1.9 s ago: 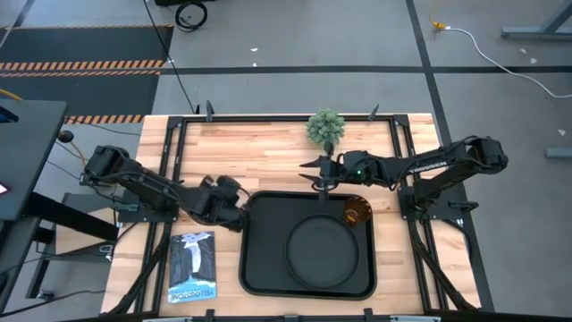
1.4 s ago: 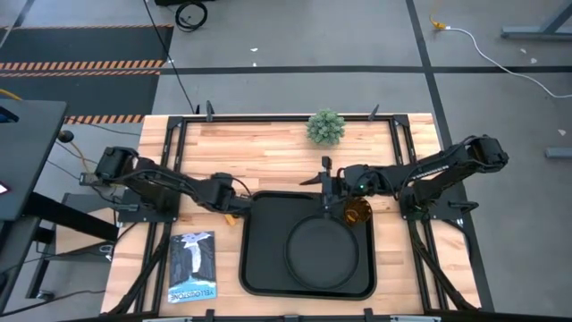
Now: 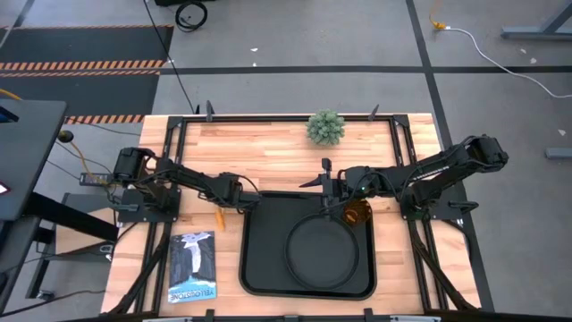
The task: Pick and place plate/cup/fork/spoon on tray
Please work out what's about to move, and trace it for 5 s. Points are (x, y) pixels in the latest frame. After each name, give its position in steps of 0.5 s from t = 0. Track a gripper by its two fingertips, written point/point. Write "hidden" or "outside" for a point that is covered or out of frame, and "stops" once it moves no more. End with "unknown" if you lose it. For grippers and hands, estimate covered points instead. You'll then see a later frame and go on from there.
fork with orange handle: hidden hidden hidden (240, 177) (248, 192) (258, 211) (269, 230) (274, 246) stops
robot's left gripper: (229, 198)/(229, 199) (234, 193)/(235, 194) (238, 186)/(239, 186) (240, 172)/(241, 173) (249, 171)/(250, 172) (265, 209)/(266, 210) (270, 228)/(271, 228) (283, 236)/(284, 237) (278, 239)/(279, 239) stops
robot's right gripper: (300, 196)/(300, 188) (300, 196)/(300, 189) (300, 197)/(299, 190) (300, 200)/(300, 192) (300, 198)/(299, 191) (301, 200)/(300, 192) (313, 202)/(312, 194) (322, 216)/(320, 209) stops

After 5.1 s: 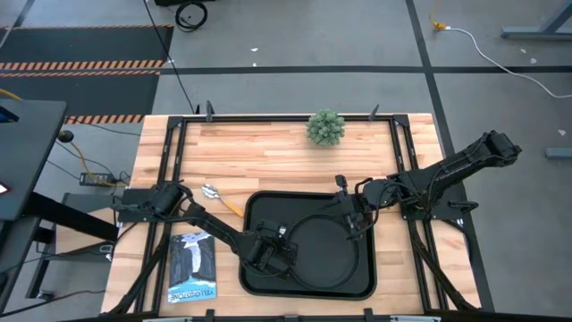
robot's left gripper: (277, 239)/(282, 241) (279, 240)/(281, 241) (278, 237)/(283, 239) (266, 232)/(271, 235) (260, 229)/(264, 234) (255, 226)/(260, 231) (251, 226)/(255, 231) (248, 225)/(252, 230) (230, 217)/(234, 222) (231, 216)/(232, 217) (231, 216)/(232, 217)
robot's right gripper: (321, 219)/(319, 211) (321, 219)/(319, 212) (321, 219)/(319, 212) (316, 223)/(314, 215) (302, 231)/(300, 224) (290, 230)/(289, 223) (289, 226)/(288, 220) (288, 224)/(287, 218) (287, 224)/(285, 217) (286, 224)/(283, 218) (284, 219)/(282, 213)

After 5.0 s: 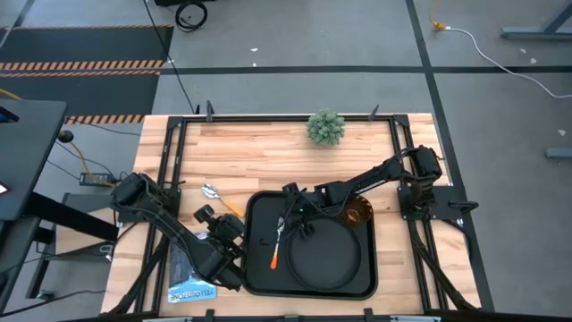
robot's left gripper: (231, 216)/(232, 217) (231, 216)/(232, 218) (232, 216)/(234, 217) (232, 216)/(234, 217) (233, 216)/(234, 218) (235, 213)/(237, 215) (210, 202)/(211, 202) (211, 205)/(216, 204) (218, 201)/(227, 199) stops
robot's right gripper: (284, 219)/(282, 213) (287, 218)/(284, 211) (284, 220)/(282, 214) (285, 223)/(283, 217) (283, 219)/(281, 213) (287, 211)/(285, 205) (296, 200)/(294, 193) (296, 203)/(294, 197) (290, 210)/(288, 203) (290, 216)/(288, 209) (290, 217)/(287, 211)

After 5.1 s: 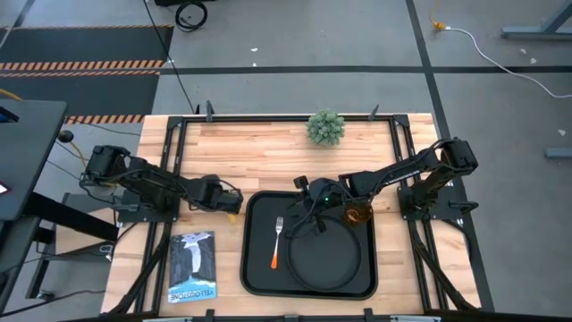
spoon with yellow-orange handle: (221, 199) (221, 200) (221, 200) (221, 200) (221, 200) (221, 200) (221, 200) (223, 199) (235, 199) (260, 217) (269, 241)
robot's left gripper: (219, 201)/(225, 200) (222, 200)/(226, 202) (221, 200)/(225, 203) (221, 202)/(226, 202) (222, 202)/(225, 202) (222, 202)/(225, 202) (222, 201)/(225, 202) (223, 202)/(226, 202) (234, 199)/(237, 199) (260, 215)/(263, 216) (270, 243)/(272, 244)
robot's right gripper: (290, 217)/(287, 211) (290, 218)/(287, 211) (290, 218)/(287, 211) (290, 219)/(287, 213) (290, 221)/(287, 214) (290, 221)/(287, 214) (291, 227)/(288, 220) (293, 233)/(289, 226) (292, 232)/(289, 226) (294, 237)/(291, 231) (302, 251)/(298, 244)

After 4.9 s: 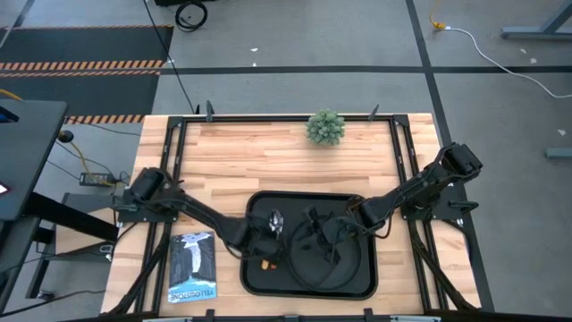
spoon with yellow-orange handle: (271, 240) (260, 244) (260, 238) stops
robot's left gripper: (271, 238)/(274, 239) (260, 244)/(263, 244) (260, 238)/(263, 238) (259, 238)/(265, 239) (255, 234)/(262, 235) (255, 225)/(262, 229) (256, 193)/(262, 199) (270, 192)/(272, 199) (250, 173)/(251, 175) (263, 207)/(263, 208) (259, 212)/(259, 212)
robot's right gripper: (301, 248)/(297, 241) (304, 257)/(301, 250) (304, 258)/(301, 251) (304, 258)/(301, 251) (304, 258)/(301, 251) (307, 251)/(304, 244) (318, 221)/(317, 214) (333, 211)/(332, 203) (350, 204)/(348, 196) (361, 208)/(359, 200) (365, 208)/(362, 200)

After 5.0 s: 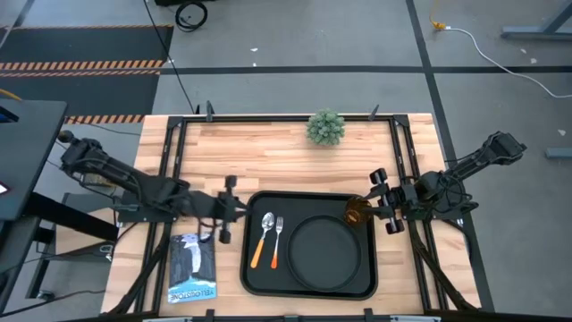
robot's left gripper: (259, 212)/(259, 212) (233, 190)/(233, 190) (212, 175)/(212, 176) (206, 191)/(206, 191) (203, 201)/(203, 201) (214, 210)/(213, 213) stops

